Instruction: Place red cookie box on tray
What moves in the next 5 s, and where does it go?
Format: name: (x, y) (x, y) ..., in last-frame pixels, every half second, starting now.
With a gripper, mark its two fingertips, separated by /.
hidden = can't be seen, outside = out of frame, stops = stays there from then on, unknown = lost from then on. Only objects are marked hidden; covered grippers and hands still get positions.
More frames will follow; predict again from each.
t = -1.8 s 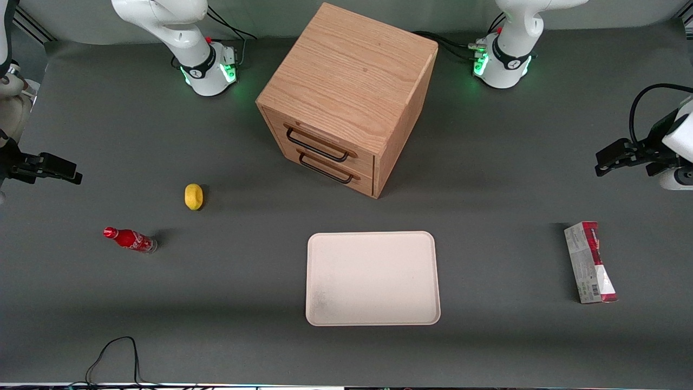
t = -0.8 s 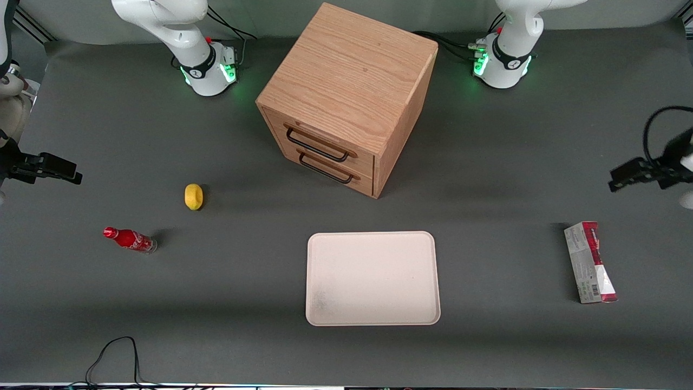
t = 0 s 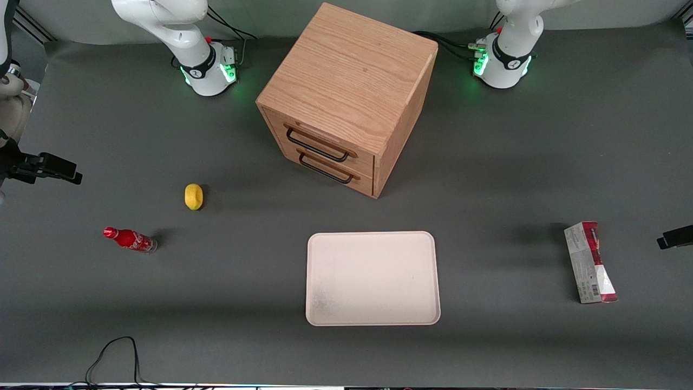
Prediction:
red and white cookie box: (590, 262) (590, 262) (590, 262) (590, 262) (590, 262) (590, 262) (608, 253) (648, 233) (655, 221) (609, 217) (507, 221)
gripper: (660, 244)/outside (630, 257)/(670, 254) (590, 272)/(625, 271) (579, 270)/(612, 269) (579, 267)/(607, 266) (595, 268)/(598, 268) (601, 269)/(602, 269) (656, 242)/(657, 242) (691, 218)/(692, 218) (624, 224)/(625, 224) (507, 227)/(508, 227)

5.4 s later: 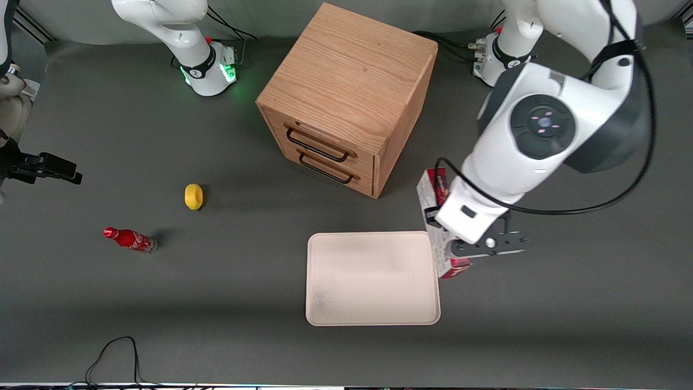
red and white cookie box: (443, 223) (428, 249) (428, 264) (427, 270) stops
gripper: (447, 227)/(448, 227) (432, 251)/(433, 251) (431, 271)/(432, 271) (428, 274)/(429, 274) (425, 275)/(427, 275) (414, 277)/(440, 275) (430, 260)/(467, 255) (454, 216)/(498, 207) (517, 203)/(562, 193) (585, 189)/(631, 182) (605, 186)/(650, 179)

